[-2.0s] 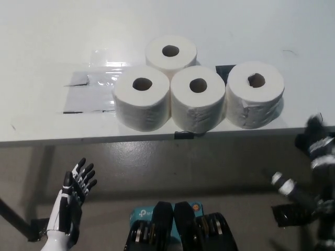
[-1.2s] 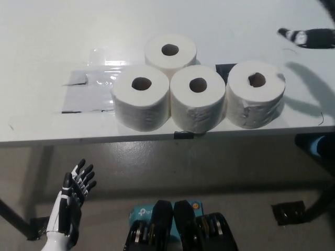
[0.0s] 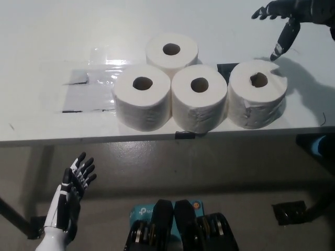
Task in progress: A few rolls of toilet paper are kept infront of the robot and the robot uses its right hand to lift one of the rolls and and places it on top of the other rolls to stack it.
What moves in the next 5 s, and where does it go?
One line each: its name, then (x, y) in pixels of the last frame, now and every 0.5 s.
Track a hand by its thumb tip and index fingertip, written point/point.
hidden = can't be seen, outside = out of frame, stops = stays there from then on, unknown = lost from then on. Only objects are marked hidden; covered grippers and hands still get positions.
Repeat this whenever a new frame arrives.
white toilet paper roll: (255, 95) (255, 95) (255, 95) (255, 95) (256, 96) (256, 98) (257, 100) (259, 101) (261, 100) (262, 99) (262, 96)
left robot hand: (69, 169)/(84, 153) (69, 167)/(84, 151) (69, 166)/(84, 150) (69, 166)/(84, 150) (69, 165)/(84, 150) (69, 165)/(84, 148) (68, 164)/(84, 147) (66, 161)/(82, 144) (64, 159)/(80, 142) (62, 155)/(79, 138) (57, 152)/(74, 135)
right robot hand: (272, 59)/(252, 18) (264, 67)/(244, 27) (258, 76)/(235, 35) (260, 80)/(236, 42) (261, 84)/(239, 51) (259, 90)/(237, 65) (257, 94)/(237, 72) (259, 94)/(240, 72) (262, 92)/(244, 67) (263, 91)/(242, 60) (263, 87)/(245, 67)

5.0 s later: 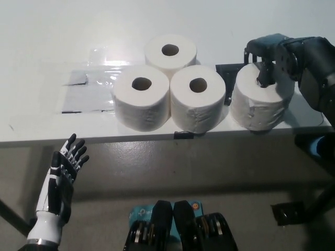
white toilet paper roll: (262, 96) (265, 90) (264, 90) (263, 97) (258, 90) (253, 79) (251, 73) (256, 59) (270, 5) (244, 4) (182, 26)
left robot hand: (57, 152)/(74, 135) (53, 152)/(71, 134) (52, 150)/(70, 132) (51, 146)/(69, 129) (51, 146)/(69, 129) (52, 147)/(70, 131) (52, 154)/(70, 138) (50, 162)/(68, 146) (45, 163)/(63, 146) stops
right robot hand: (263, 87)/(245, 67) (266, 82)/(255, 59) (266, 84)/(257, 60) (264, 88)/(253, 65) (259, 83)/(247, 60) (254, 75)/(244, 49) (254, 73)/(240, 37) (262, 63)/(249, 25) (280, 9)/(268, 0) (252, 6)/(235, 0) (189, 32)/(170, 3)

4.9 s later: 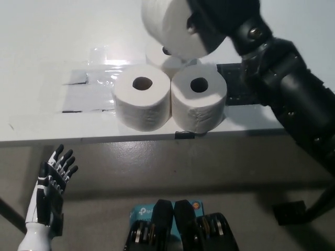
white toilet paper roll: (183, 22) (178, 40) (176, 56) (179, 65) (175, 59) (176, 56) (182, 54) (184, 45) (179, 31) (169, 26) (163, 25)
left robot hand: (43, 163)/(62, 145) (44, 162)/(63, 145) (45, 162)/(63, 144) (45, 161)/(63, 144) (45, 161)/(63, 143) (45, 161)/(63, 143) (45, 161)/(64, 144) (46, 160)/(64, 142) (46, 155)/(65, 138) (47, 153)/(65, 135) (47, 153)/(65, 134)
right robot hand: (191, 28)/(172, 0) (182, 49)/(163, 14) (178, 58)/(159, 27) (179, 64)/(160, 36) (174, 57)/(154, 29) (174, 54)/(155, 24) (183, 48)/(164, 16) (185, 33)/(169, 7) (177, 11)/(168, 0) (177, 16)/(174, 0) (178, 25)/(183, 0)

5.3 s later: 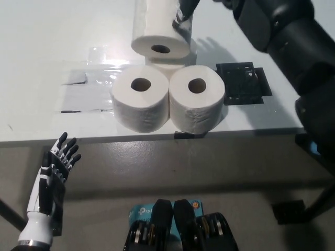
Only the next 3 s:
left robot hand: (47, 152)/(65, 133) (47, 153)/(65, 135) (48, 153)/(66, 135) (49, 155)/(67, 138) (51, 160)/(69, 144) (54, 172)/(71, 158) (56, 169)/(73, 154)
right robot hand: (175, 25)/(183, 0) outside (174, 9)/(186, 0) (230, 72)/(248, 28) (271, 154)/(297, 78) (248, 211)/(282, 166) (248, 212)/(284, 171)

